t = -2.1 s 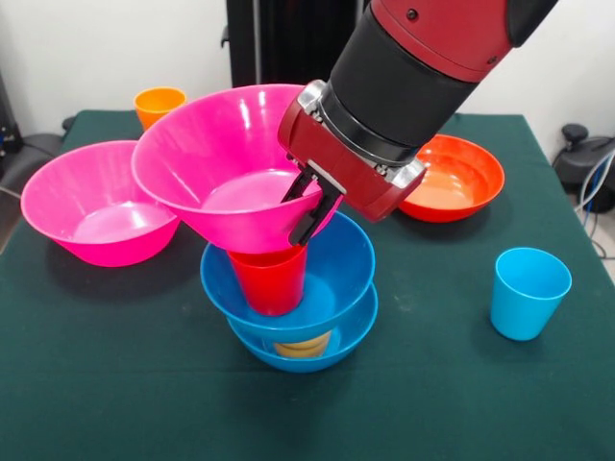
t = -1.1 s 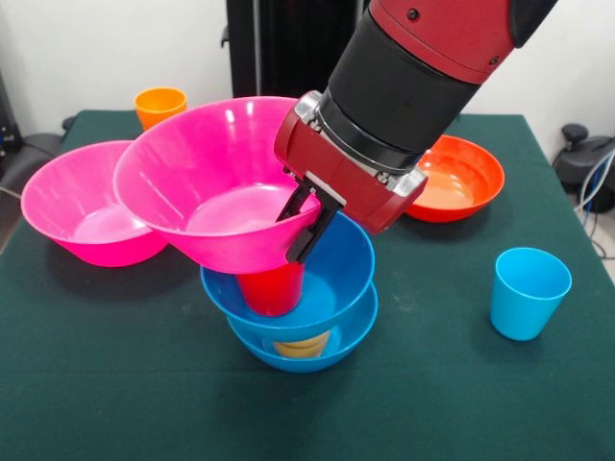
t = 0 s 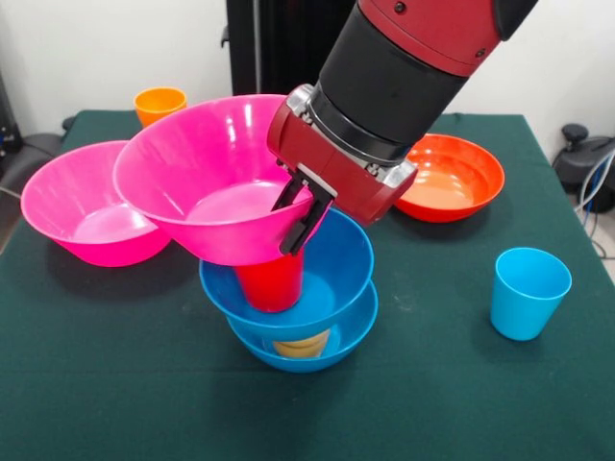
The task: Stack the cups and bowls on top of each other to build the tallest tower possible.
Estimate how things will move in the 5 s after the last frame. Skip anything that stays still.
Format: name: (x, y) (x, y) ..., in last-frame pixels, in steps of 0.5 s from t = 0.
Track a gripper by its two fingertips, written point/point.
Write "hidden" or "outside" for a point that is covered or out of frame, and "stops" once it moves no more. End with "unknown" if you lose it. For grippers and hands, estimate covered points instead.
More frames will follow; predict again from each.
large pink bowl: (225, 179) (226, 178) (215, 180) (165, 270) (165, 322) (121, 340) (110, 344) stops
red cup: (267, 264) (266, 265) (258, 266) (223, 321) (192, 436) (233, 418) (247, 420) (249, 420) stops
large blue bowl: (286, 271) (285, 271) (276, 270) (240, 320) (229, 399) (257, 412) (274, 420) stops
yellow cup: (301, 315) (300, 315) (297, 315) (285, 317) (308, 300) (316, 294) stops
small blue bowl: (302, 309) (302, 309) (302, 309) (302, 309) (307, 302) (314, 294) stops
gripper: (282, 247)/(281, 246) (281, 243)/(279, 242) (290, 251)/(271, 236) (300, 259)/(261, 227) (305, 263)/(266, 231) (311, 266)/(272, 235) (320, 270)/(281, 239) (330, 286)/(290, 256) (383, 327)/(336, 295) (456, 365)/(399, 332) (475, 398)/(418, 365)

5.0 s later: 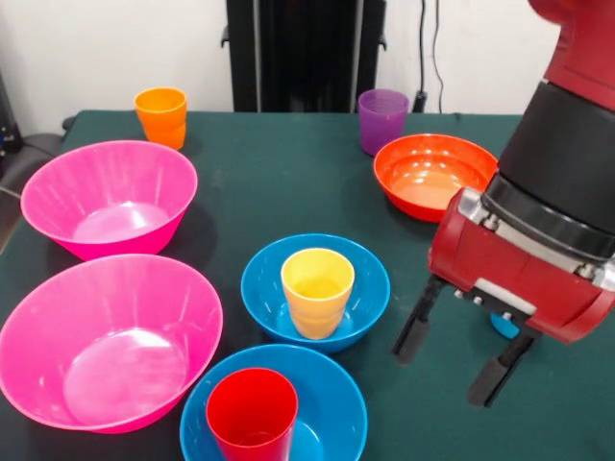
gripper: (475, 398)/(418, 365) (434, 412)/(382, 380) (377, 423)/(328, 390) (375, 422)/(327, 389) (381, 420)/(335, 389) (368, 431)/(323, 402) (377, 438)/(333, 409) (396, 440)/(351, 412) (389, 435)/(346, 408) (371, 434)/(330, 408) (372, 435)/(335, 412)

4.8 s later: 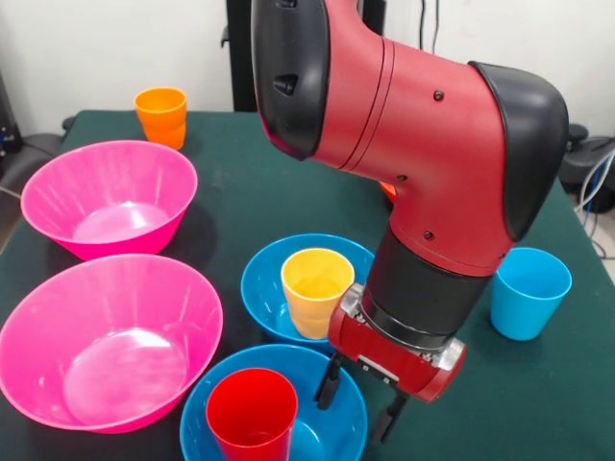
large pink bowl: (110, 344) (104, 341) (103, 340) (101, 338) stops
red cup: (252, 421) (241, 405) (246, 405) (242, 397) (247, 368) (250, 334) (248, 282) (265, 217) (305, 154) (369, 101) (379, 102)
large blue bowl: (274, 420) (267, 408) (266, 406) (261, 401) (263, 382) (270, 357) (271, 308) (291, 244) (337, 182) (394, 127) (398, 128)
yellow cup: (318, 293) (320, 289) (320, 288) (322, 286) (332, 276) (332, 276) hidden (332, 276) stops
small blue bowl: (315, 293) (318, 290) (318, 289) (320, 287) (330, 279) stops
gripper: (371, 436)/(331, 410) (358, 426)/(351, 421) (355, 424)/(355, 424) (349, 421)/(349, 421) (333, 394)/(333, 394) (342, 376)/(342, 376) (345, 335)/(345, 335) (372, 269)/(372, 269) (412, 203)/(412, 203) (488, 127)/(488, 127) (502, 116)/(502, 116)

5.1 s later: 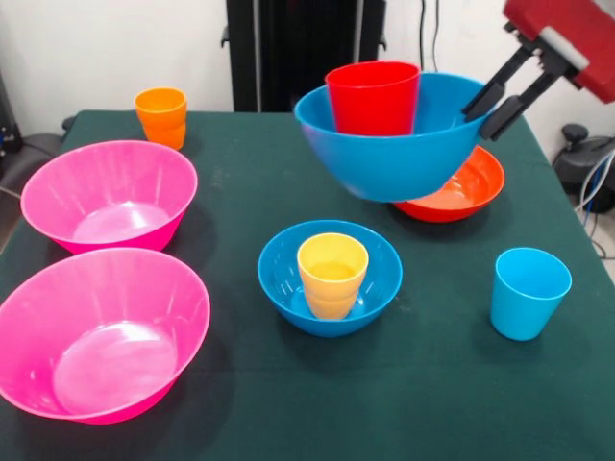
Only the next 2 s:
red cup: (374, 109) (320, 124) (307, 128) (303, 119) (303, 108)
large blue bowl: (392, 135) (337, 152) (322, 154) (318, 147) (316, 136)
gripper: (479, 132)/(479, 132) (430, 146)/(430, 146) (408, 151)/(408, 151) (401, 145)/(401, 145) (398, 134)/(398, 134)

